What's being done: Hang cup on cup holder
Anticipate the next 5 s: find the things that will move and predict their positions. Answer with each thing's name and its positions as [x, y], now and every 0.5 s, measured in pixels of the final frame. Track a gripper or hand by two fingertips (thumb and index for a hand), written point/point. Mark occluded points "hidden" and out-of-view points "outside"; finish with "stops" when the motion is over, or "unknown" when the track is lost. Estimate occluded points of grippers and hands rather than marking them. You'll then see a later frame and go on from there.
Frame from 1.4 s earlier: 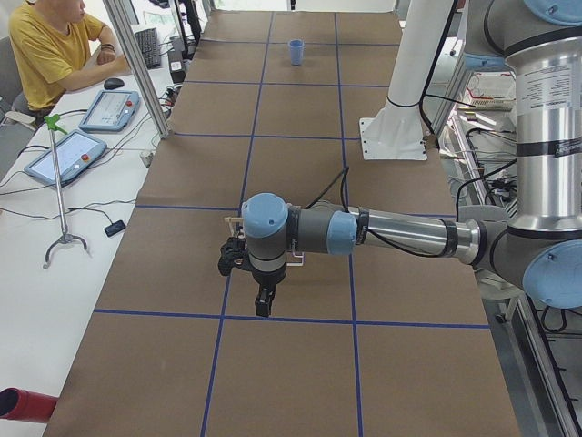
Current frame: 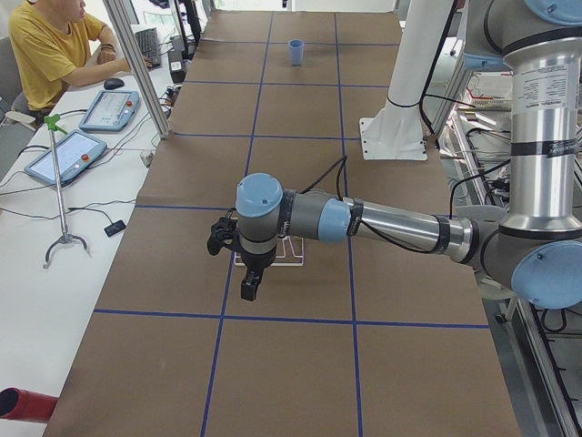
light blue cup: [296, 52] [296, 52] [296, 52] [296, 52] [294, 50] [292, 49] [277, 44] [276, 35] [278, 26] [283, 23] [291, 24]
hand on the left: [135, 59]/[149, 62] [134, 59]/[147, 61] [133, 59]/[145, 61] [133, 58]/[144, 60] [133, 59]/[144, 61] [133, 59]/[144, 62] [133, 59]/[144, 62] [125, 65]/[135, 68] [116, 72]/[124, 76] [113, 75]/[120, 80] [114, 76]/[123, 82]
robot's left gripper: [251, 297]/[263, 267] [251, 298]/[263, 267] [251, 298]/[263, 268] [252, 298]/[264, 268] [252, 298]/[264, 268] [242, 290]/[257, 261] [223, 260]/[244, 236] [210, 205]/[231, 181] [226, 147]/[240, 120] [254, 108]/[262, 79] [282, 81]/[285, 52]
robot's right gripper: [281, 11]/[278, 4] [282, 26]/[277, 19] [290, 40]/[284, 32] [294, 46]/[288, 40] [293, 47]/[291, 46] [289, 43]/[288, 43] [275, 37]/[275, 37] [269, 30]/[269, 30] [274, 21]/[274, 22] [283, 19]/[282, 20] [293, 29]/[293, 29]

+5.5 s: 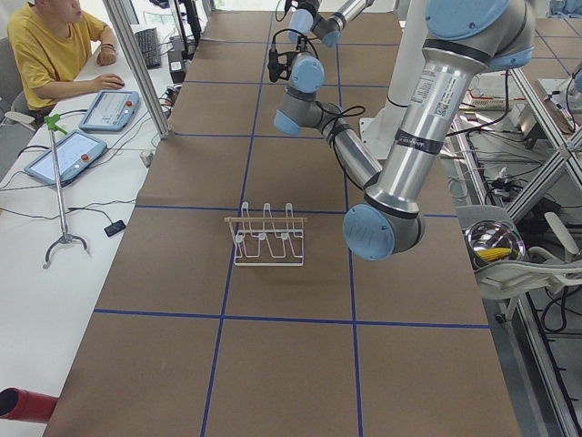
light blue cup: [299, 25] [315, 34] [326, 40] [326, 39] [326, 39] [326, 39] [326, 39] [326, 39] [325, 39] [318, 41] [296, 54]
hand on the left: [115, 77]/[125, 83] [115, 77]/[125, 83] [115, 77]/[125, 83] [115, 77]/[125, 83] [120, 72]/[129, 77] [133, 59]/[143, 62] [143, 48]/[153, 50] [128, 64]/[138, 68] [115, 77]/[125, 83] stops
robot's left gripper: [304, 69]/[304, 41] [314, 63]/[312, 35] [315, 64]/[312, 36] [316, 63]/[313, 35] [319, 61]/[315, 34] [321, 61]/[317, 35] [322, 59]/[318, 36] [322, 57]/[319, 37] [323, 56]/[321, 37] [317, 56]/[316, 36] [296, 67]/[296, 46]
robot's right gripper: [300, 32]/[300, 33] [315, 47]/[315, 48] [322, 52]/[322, 53] [321, 51]/[321, 52] [320, 51]/[320, 52] [320, 51]/[319, 52] [319, 50]/[318, 51] [319, 49]/[319, 51] [323, 37]/[317, 55] [316, 30]/[309, 52] [289, 42]/[287, 56]

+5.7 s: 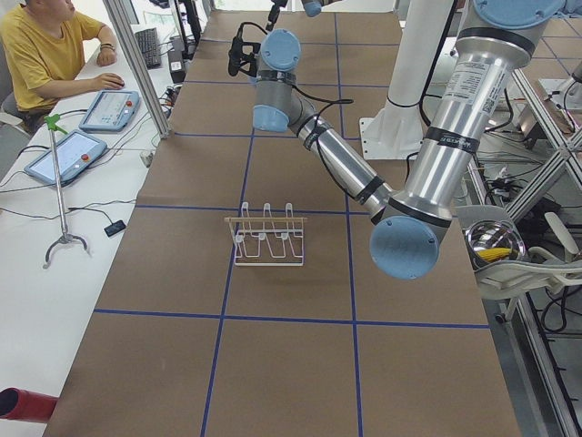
light blue cup: [262, 74] [252, 100] [244, 126] [242, 149] [240, 172] [239, 191] [245, 196] [250, 202] [250, 211] stops
hand on the left: [115, 77]/[125, 83] [107, 69]/[114, 73] [91, 59]/[97, 59] [61, 43]/[65, 39] [31, 28]/[33, 20] [11, 21]/[12, 11] [25, 40]/[28, 38] [39, 60]/[44, 65] [60, 76]/[65, 83] [70, 82]/[74, 88] [71, 83]/[74, 88]
hand on the right: [98, 60]/[102, 66] [98, 61]/[104, 66] [89, 58]/[96, 62] [64, 46]/[66, 47] [39, 34]/[36, 32] [27, 26]/[22, 22] [59, 31]/[60, 30] [91, 36]/[98, 38] [140, 34]/[150, 26] [163, 32]/[175, 18] [164, 31]/[177, 17]
robot's left gripper: [260, 88]/[264, 67] [246, 115]/[253, 95] [238, 132]/[246, 113] [224, 156]/[234, 141] [229, 182]/[239, 168] [237, 193]/[247, 180] [243, 199]/[252, 186] [247, 205]/[256, 192] [246, 211]/[255, 198] [244, 213]/[253, 201] [241, 209]/[254, 193]
robot's right gripper: [266, 33]/[268, 34] [273, 24]/[272, 18] [285, 12]/[282, 4] [289, 10]/[286, 2] stops

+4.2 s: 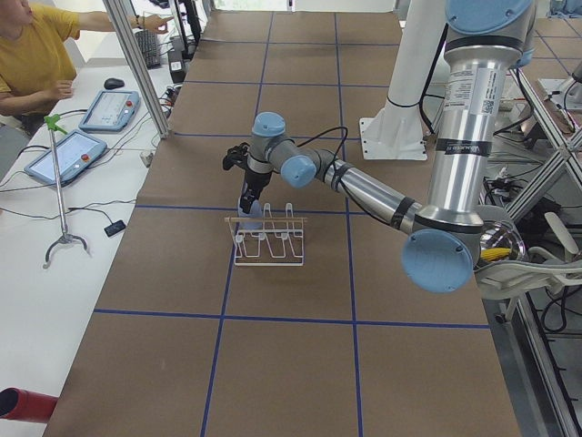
hand on the left: [70, 82]/[74, 88] [70, 82]/[74, 88] [71, 83]/[75, 88] [71, 83]/[75, 88] [72, 83]/[76, 88] [72, 83]/[75, 89] [69, 83]/[73, 89] [67, 82]/[70, 90] [62, 96]/[66, 103] [57, 111]/[61, 117] [50, 116]/[57, 124]
hand on the right: [163, 32]/[174, 18] [164, 31]/[176, 18] [164, 31]/[177, 18] [157, 35]/[167, 33] [148, 41]/[158, 42] [129, 49]/[138, 51] [102, 58]/[108, 63] [74, 68]/[77, 75] [79, 69]/[83, 75] [84, 71]/[88, 76] [81, 75]/[85, 81]
robot's left gripper: [245, 212]/[254, 200] [242, 213]/[253, 199] [241, 205]/[254, 189] [225, 212]/[242, 194] [210, 267]/[230, 244] [221, 300]/[234, 270] [238, 295]/[246, 264] [246, 296]/[253, 265] stops

